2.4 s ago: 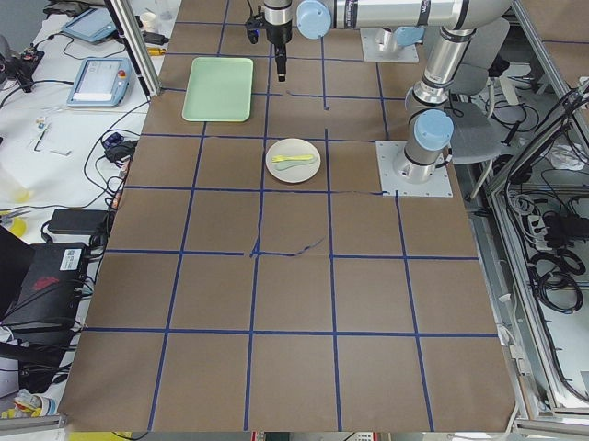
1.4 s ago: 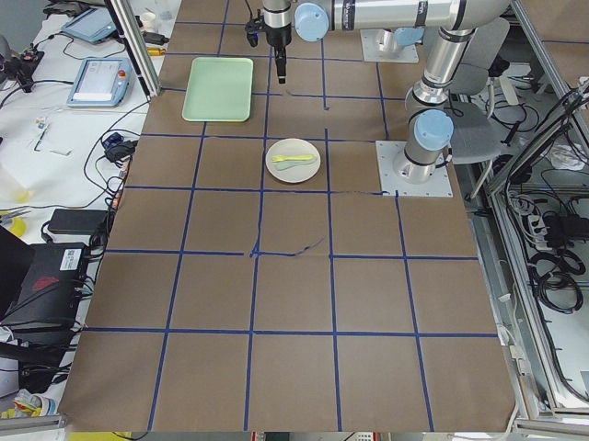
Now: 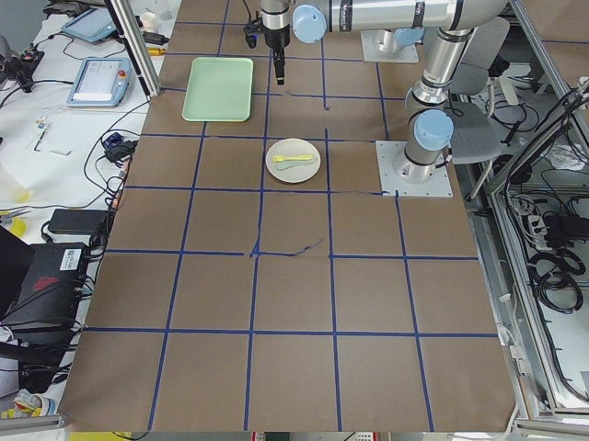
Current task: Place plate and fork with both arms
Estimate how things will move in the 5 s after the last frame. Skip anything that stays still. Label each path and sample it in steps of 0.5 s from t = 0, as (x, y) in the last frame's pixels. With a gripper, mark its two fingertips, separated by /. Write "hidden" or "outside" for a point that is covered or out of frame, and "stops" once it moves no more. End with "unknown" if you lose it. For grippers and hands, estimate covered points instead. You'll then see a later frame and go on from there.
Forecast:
white round plate: (293, 160) (293, 160) (293, 160) (293, 160) (293, 160) (293, 160) (290, 158) (285, 153) (280, 148) (267, 134) (243, 107)
yellow plastic fork: (293, 158) (293, 158) (293, 158) (293, 158) (293, 158) (293, 158) (290, 156) (286, 151) (281, 146) (278, 143) hidden
pale green spoon: (294, 164) (294, 164) (294, 164) (294, 164) (294, 164) (294, 164) (291, 162) (287, 157) (282, 152) (280, 149) hidden
right gripper: (281, 85)/(281, 81) (283, 85)/(282, 81) (284, 102)/(283, 98) (284, 131)/(283, 126) (285, 159)/(284, 152) (292, 179)/(291, 171) (292, 186)/(291, 179) (285, 180)/(285, 174) (278, 174)/(278, 170) (262, 159)/(262, 155) (235, 131)/(235, 128)

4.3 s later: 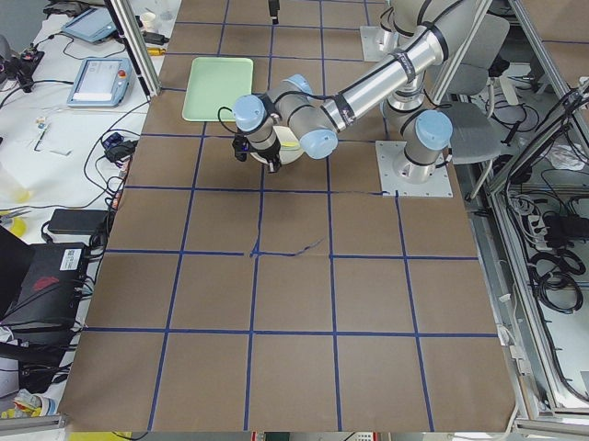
white round plate: (277, 145) (253, 119) (229, 92) hidden hidden hidden (224, 84) stops
yellow plastic fork: (278, 143) hidden hidden hidden hidden hidden hidden hidden (225, 81) stops
pale green spoon: (280, 149) hidden hidden hidden hidden hidden hidden hidden (226, 88) stops
right gripper: (274, 171)/(274, 167) (246, 143)/(246, 140) (219, 115)/(219, 112) (205, 102)/(205, 99) (206, 104)/(206, 100) (208, 104)/(208, 100) (211, 105)/(211, 99) (222, 100)/(222, 95) (239, 94)/(238, 89) (247, 95)/(246, 90) (251, 99)/(250, 94)
left gripper: (275, 24)/(275, 20) (276, 23)/(276, 19) (276, 22)/(276, 18) (276, 21)/(276, 17) (276, 21)/(276, 17) (274, 21)/(274, 17) (271, 21)/(271, 17) (257, 33)/(257, 29) (236, 52)/(236, 48) (228, 62)/(228, 58) (226, 70)/(226, 66)

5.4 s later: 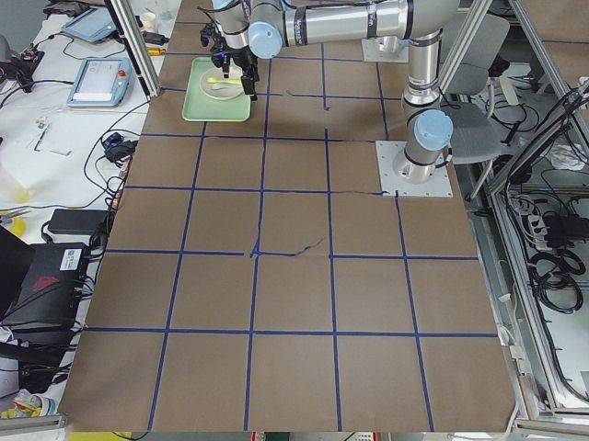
yellow plastic fork: (225, 81) (225, 81) (224, 80) (220, 72) (215, 63) (216, 62) (220, 65) stops
right gripper: (254, 100)/(253, 96) (254, 101)/(254, 96) (255, 102)/(254, 97) (256, 102)/(255, 97) (257, 103)/(256, 98) (258, 103)/(257, 98) (258, 103)/(257, 98) (258, 101)/(257, 97) (258, 97)/(257, 92) (258, 92)/(257, 88) (258, 88)/(258, 83)
left gripper: (226, 78)/(226, 74) (227, 80)/(227, 77) (227, 82)/(227, 79) (224, 74)/(224, 71) (220, 65)/(220, 62) (220, 64)/(220, 61) (222, 67)/(221, 64) (225, 67)/(224, 63) (232, 59)/(232, 55) (239, 51)/(239, 48) (245, 44)/(245, 40)

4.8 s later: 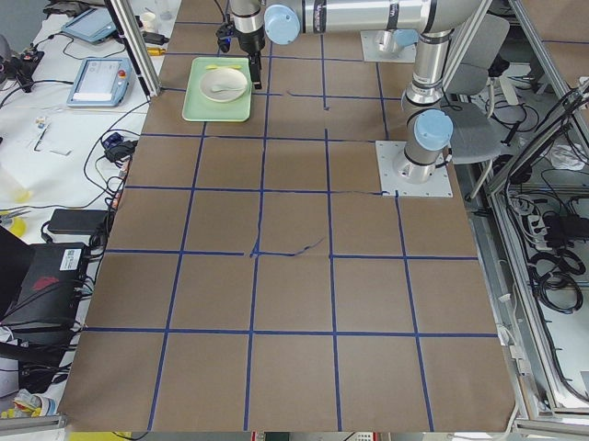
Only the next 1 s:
left gripper: (244, 46)/(244, 42) (248, 40)/(248, 37) (252, 35)/(252, 31)

